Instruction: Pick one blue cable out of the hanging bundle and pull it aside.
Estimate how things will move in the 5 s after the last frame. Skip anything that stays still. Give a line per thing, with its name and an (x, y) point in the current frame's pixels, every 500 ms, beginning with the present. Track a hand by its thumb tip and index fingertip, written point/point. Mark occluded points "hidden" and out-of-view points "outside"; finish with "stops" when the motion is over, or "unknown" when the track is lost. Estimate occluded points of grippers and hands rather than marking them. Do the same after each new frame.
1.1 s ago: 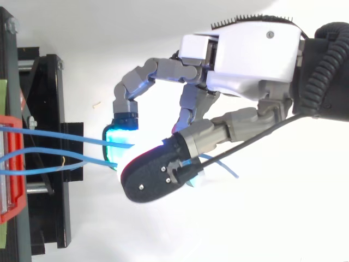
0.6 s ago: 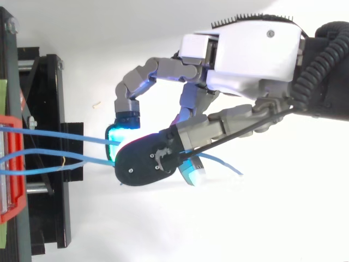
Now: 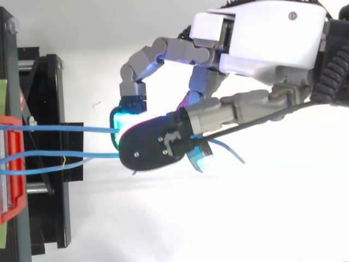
long blue cable: (124, 132) (127, 131) (123, 132) (119, 134) (123, 135) (128, 136) (129, 135) (146, 129) (160, 119) (149, 128) (141, 135)
kinked blue cable: (73, 154) (73, 153) (68, 136) (63, 118) stops
five-fingered robot hand: (121, 152)/(127, 153) (122, 154)/(132, 152) (127, 156)/(137, 153) (133, 158)/(142, 154) (150, 178)/(147, 157) (140, 148)/(152, 156) (139, 148)/(150, 156) (139, 136)/(148, 155) (139, 115)/(147, 155) (143, 128)/(150, 155) (146, 140)/(153, 154)

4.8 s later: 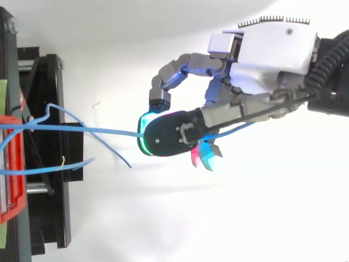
long blue cable: (141, 135) (142, 135) (142, 141) (145, 140) (148, 140) (147, 140) (142, 142) (136, 143) (121, 147) (111, 151) (115, 155)
five-fingered robot hand: (146, 139)/(153, 154) (146, 141)/(153, 154) (148, 150)/(154, 156) (149, 152)/(153, 156) (149, 154)/(153, 156) (151, 157)/(154, 156) (156, 160)/(156, 157) (161, 164)/(158, 157) (161, 170)/(153, 161) (156, 178)/(144, 167) (154, 181)/(142, 170)

